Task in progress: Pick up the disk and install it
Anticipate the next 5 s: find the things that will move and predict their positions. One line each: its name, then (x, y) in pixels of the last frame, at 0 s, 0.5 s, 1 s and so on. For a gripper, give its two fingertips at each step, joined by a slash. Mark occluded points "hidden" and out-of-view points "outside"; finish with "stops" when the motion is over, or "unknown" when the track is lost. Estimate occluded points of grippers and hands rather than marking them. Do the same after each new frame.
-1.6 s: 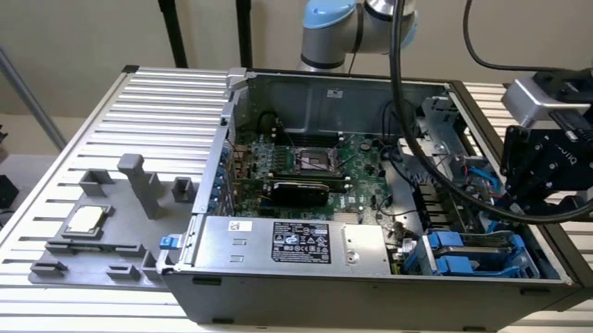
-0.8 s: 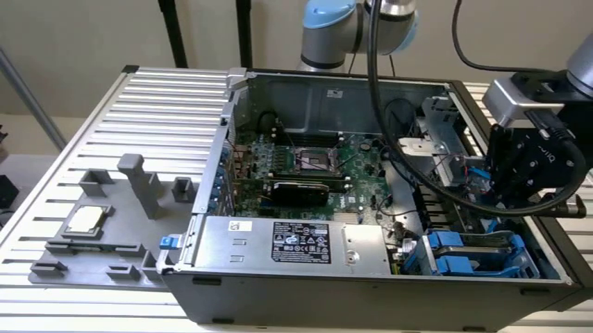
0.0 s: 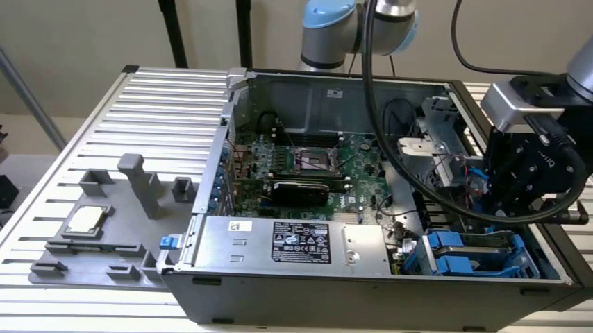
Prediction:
gripper: (491, 214)/(491, 214) (497, 223)/(497, 223) (505, 227)/(505, 227) (513, 228)/(513, 228) (518, 227)/(518, 227) (509, 191)/(548, 258) (508, 192)/(547, 259) (506, 192)/(546, 259) (505, 192)/(545, 259) (504, 192)/(545, 258) (509, 207)/(533, 244)

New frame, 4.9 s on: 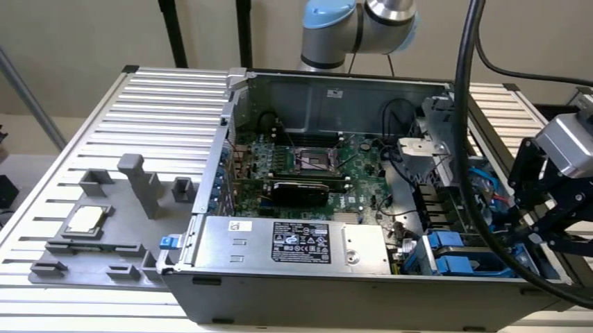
gripper: (504, 191)/(546, 257) (516, 227)/(516, 227) (516, 227)/(516, 227) (515, 227)/(515, 227) (513, 225)/(513, 225) (504, 223)/(504, 223) (497, 223)/(497, 223) stops

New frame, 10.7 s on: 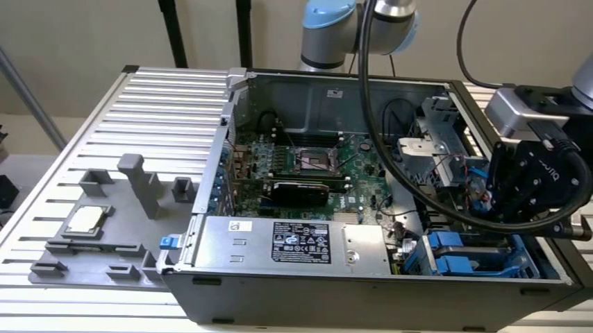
gripper: (492, 230)/(492, 230) (491, 229)/(491, 229) (492, 229)/(492, 229) (493, 229)/(493, 229) (492, 230)/(492, 230) (492, 231)/(492, 231) (484, 197)/(517, 255) (489, 190)/(524, 248) (493, 184)/(529, 243) stops

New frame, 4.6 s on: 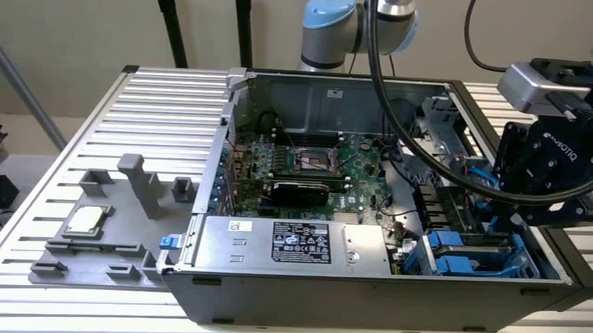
gripper: (492, 184)/(529, 243) (492, 184)/(529, 243) (492, 184)/(529, 243) (497, 178)/(536, 237) (502, 173)/(542, 232) (498, 174)/(538, 233) (491, 175)/(528, 232) (488, 176)/(524, 233) (496, 212)/(496, 212) (490, 212)/(490, 212) (481, 212)/(481, 212)

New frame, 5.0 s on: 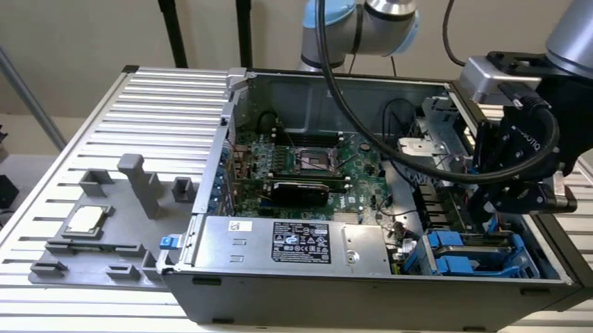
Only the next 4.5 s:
gripper: (481, 212)/(481, 212) (482, 214)/(482, 214) (483, 218)/(483, 218) (482, 222)/(482, 222) (482, 225)/(482, 225) stops

